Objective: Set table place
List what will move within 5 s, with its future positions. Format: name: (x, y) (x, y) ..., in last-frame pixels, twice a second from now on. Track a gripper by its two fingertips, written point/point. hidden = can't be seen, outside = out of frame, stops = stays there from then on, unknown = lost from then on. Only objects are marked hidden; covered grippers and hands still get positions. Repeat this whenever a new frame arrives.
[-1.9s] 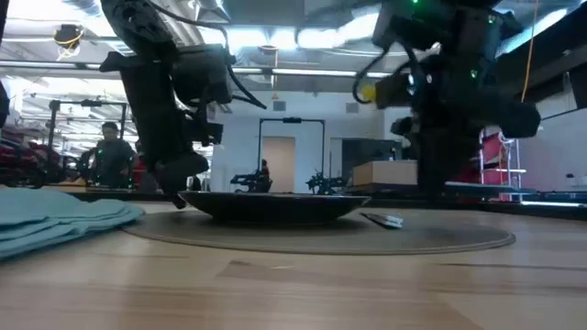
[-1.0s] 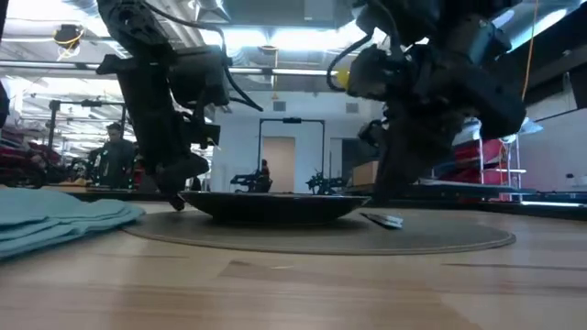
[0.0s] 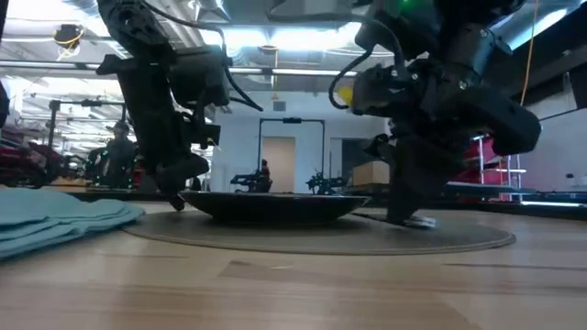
left gripper: (178, 210)/(182, 208) (178, 210)/(182, 208) (178, 210)/(182, 208) (178, 210)/(182, 208) (178, 210)/(182, 208) (179, 192)/(184, 191) outside outside outside outside outside
right gripper: (389, 224)/(396, 223) (418, 207)/(425, 206) (437, 203)/(444, 202) (439, 212)/(446, 211) (424, 221)/(430, 220) (439, 207)/(446, 206) (437, 180)/(443, 179) (435, 153)/(441, 152) (434, 131)/(440, 130) stops

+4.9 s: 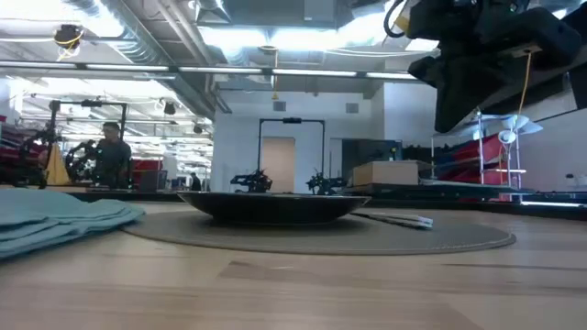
blue cup: hidden hidden hidden hidden hidden hidden (204, 103) (239, 143) (244, 165) (242, 171) (241, 175)
left gripper: outside outside outside outside outside outside (196, 89)/(203, 85) (237, 132)/(242, 129) (245, 155)/(249, 153) (244, 160)/(248, 159) (243, 164)/(248, 162)
right gripper: (436, 132)/(441, 131) (438, 133)/(443, 132) (442, 135)/(447, 134) (445, 137)/(451, 136) (448, 137)/(454, 136) (454, 140)/(459, 139) (458, 140)/(464, 140) (466, 141)/(472, 140) stops

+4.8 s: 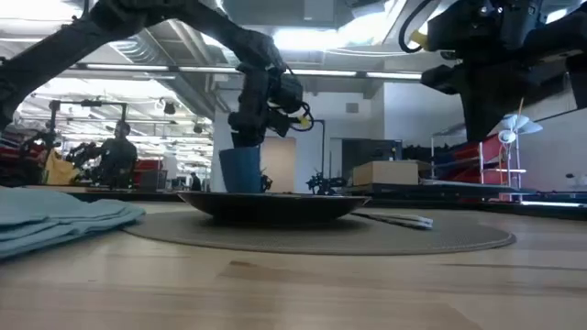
left gripper: (243, 163)/(248, 161) (243, 164)/(248, 162) (242, 165)/(248, 164) (244, 149)/(249, 147) (247, 120)/(251, 119) (244, 82)/(248, 80) (225, 76)/(229, 74) (215, 85)/(219, 83) (215, 89)/(219, 86) (215, 94)/(219, 90) (199, 113)/(204, 109)
right gripper: (470, 142)/(475, 141) (469, 142)/(475, 141) (469, 142)/(474, 141) (461, 140)/(466, 139) (447, 136)/(453, 135) (397, 115)/(402, 115) (347, 92)/(351, 96) (319, 95)/(323, 99) (293, 108)/(298, 112) (267, 120)/(273, 125) (251, 139)/(258, 145)

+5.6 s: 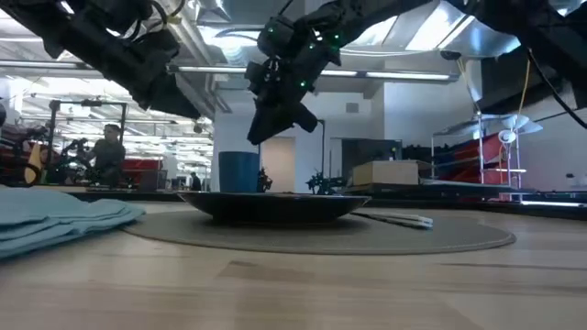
blue cup: (238, 179) (241, 178) (281, 153) (329, 140) (376, 154) (395, 172) (392, 172) (399, 180) (399, 182) (401, 182) (404, 182)
left gripper: (196, 119)/(201, 115) (195, 121)/(200, 117) (196, 128)/(201, 125) (193, 122)/(198, 119) (188, 106)/(192, 103) stops
right gripper: (248, 139)/(254, 145) (249, 165)/(253, 170) (288, 139)/(292, 143) (337, 125)/(341, 129) (384, 137)/(388, 141) (401, 154)/(405, 158) (398, 154)/(402, 158) (405, 163)/(409, 167) (406, 165)/(409, 169) (411, 169)/(416, 174) (412, 160)/(420, 160)

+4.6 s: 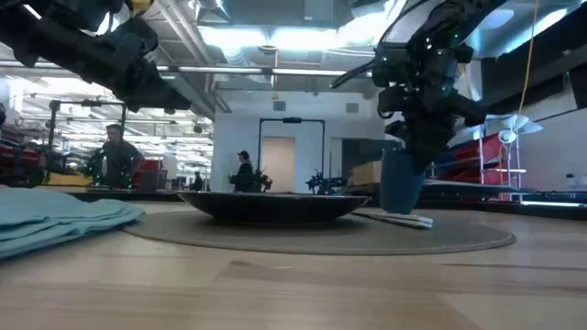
left gripper: (188, 107)/(193, 104) (187, 108)/(192, 105) (175, 118)/(180, 115) (99, 128)/(106, 125) (23, 138)/(31, 135) outside outside outside outside outside outside
right gripper: (413, 171)/(417, 175) (412, 158)/(420, 157) (391, 127)/(400, 123) (394, 99)/(406, 95) (397, 71)/(412, 68) (396, 61)/(413, 59) stops

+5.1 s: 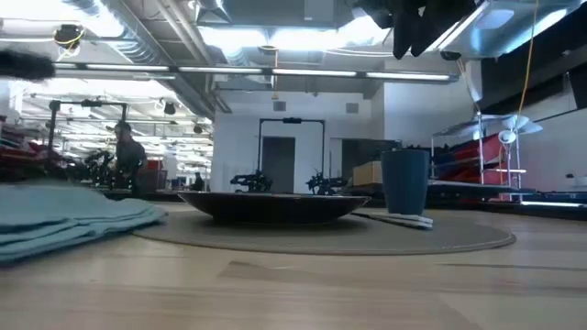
white-handled spoon: hidden hidden (187, 93) (295, 115) (367, 118) (385, 158) (414, 170) (418, 180) (421, 185) (424, 210) (425, 217)
left gripper: outside outside (181, 92)/(191, 91) (283, 127)/(289, 126) (352, 139)/(359, 136) (373, 170)/(380, 166) (393, 186)/(402, 182) (398, 193)/(405, 188) (399, 195)/(406, 190) (397, 204)/(407, 197) (395, 204)/(410, 192)
right gripper: (398, 59)/(415, 56) (420, 51)/(436, 48) (437, 25)/(452, 21) (441, 27)/(457, 24) stops

